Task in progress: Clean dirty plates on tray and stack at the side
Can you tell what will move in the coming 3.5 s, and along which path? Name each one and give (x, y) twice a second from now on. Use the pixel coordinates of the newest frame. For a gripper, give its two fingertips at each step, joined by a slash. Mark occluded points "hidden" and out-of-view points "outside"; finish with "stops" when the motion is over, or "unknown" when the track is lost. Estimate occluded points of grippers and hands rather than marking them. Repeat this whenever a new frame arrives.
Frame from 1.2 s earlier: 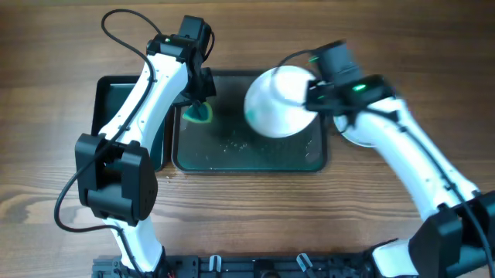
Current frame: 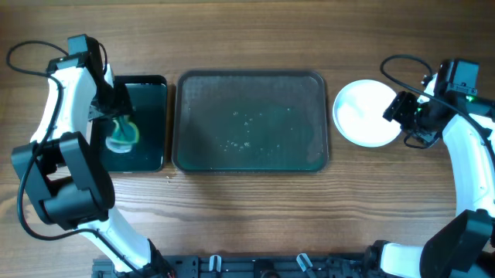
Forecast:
robot's left gripper: (113, 118)/(127, 114) (106, 95)/(141, 79) (107, 94)/(142, 79) (107, 94)/(142, 79) (101, 96)/(138, 81) (113, 128)/(160, 129) (126, 149)/(167, 148) (126, 149)/(167, 148)
robot's right gripper: (386, 112)/(408, 126) (381, 117)/(421, 122) (377, 114)/(426, 104) (358, 141)/(394, 141) stops

